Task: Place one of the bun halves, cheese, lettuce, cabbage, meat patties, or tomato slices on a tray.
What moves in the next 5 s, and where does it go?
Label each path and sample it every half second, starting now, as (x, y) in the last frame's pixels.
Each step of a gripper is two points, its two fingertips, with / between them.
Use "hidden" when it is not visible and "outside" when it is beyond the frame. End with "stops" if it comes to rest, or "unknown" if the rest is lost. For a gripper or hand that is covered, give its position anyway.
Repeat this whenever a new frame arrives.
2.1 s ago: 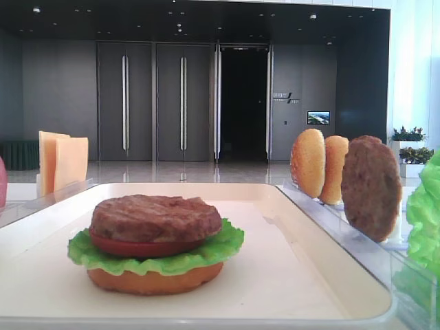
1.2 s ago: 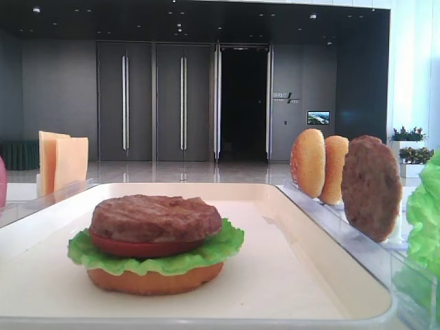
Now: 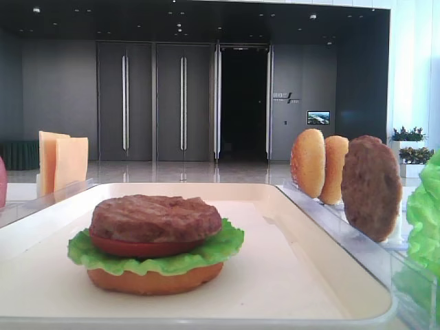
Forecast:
robot's left gripper: outside outside outside outside outside/(12, 93) (28, 96)/(76, 95) (51, 112)/(100, 109) (52, 131)/(102, 129) (61, 132)/(110, 128) (68, 139)/(115, 135) (67, 154)/(113, 151)

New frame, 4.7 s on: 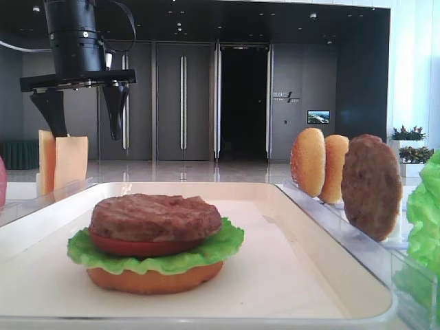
yellow cheese slice: (71, 166) (71, 166) (72, 166) (76, 170) (76, 170) (76, 170) (78, 158) (85, 105) hidden hidden hidden
robot's left gripper: (68, 148)/(115, 145) (67, 153)/(110, 151) (75, 153)/(101, 151) (78, 153)/(96, 152) (76, 152)/(94, 152) (86, 152)/(92, 152) (89, 144)/(91, 144) (90, 73)/(92, 73) (26, 50)/(29, 49) outside outside

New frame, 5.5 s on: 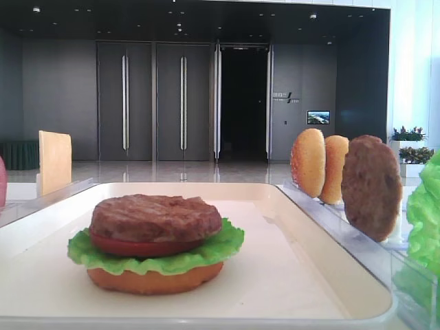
yellow cheese slice: hidden (27, 20) (86, 0) (98, 10) (89, 43) (103, 84) (144, 126) (169, 148) (175, 157) (180, 166) (180, 171)
robot's left gripper: outside outside outside outside (44, 23)/(46, 19) (69, 50)/(71, 46) (127, 96)/(129, 93) (160, 120)/(162, 117) (171, 126)/(173, 123) (164, 130)/(166, 127) (159, 134)/(160, 131)

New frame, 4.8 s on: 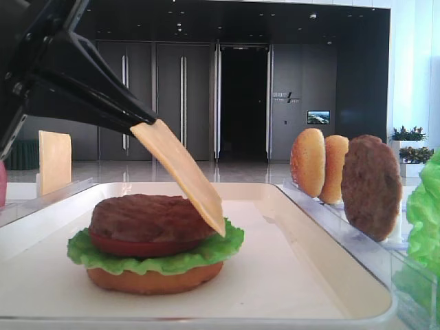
yellow cheese slice: (183, 171) (176, 171) (170, 171) (163, 172) (155, 175) (146, 184) (139, 197) (139, 206) stops
robot's left gripper: (159, 134)/(160, 131) (159, 134)/(160, 131) (143, 133)/(145, 130) (141, 136)/(143, 133) (131, 151)/(144, 133) (120, 166)/(147, 130) (105, 183)/(150, 126) (91, 178)/(139, 124) (84, 102)/(129, 53) (18, 65)/(67, 38) outside

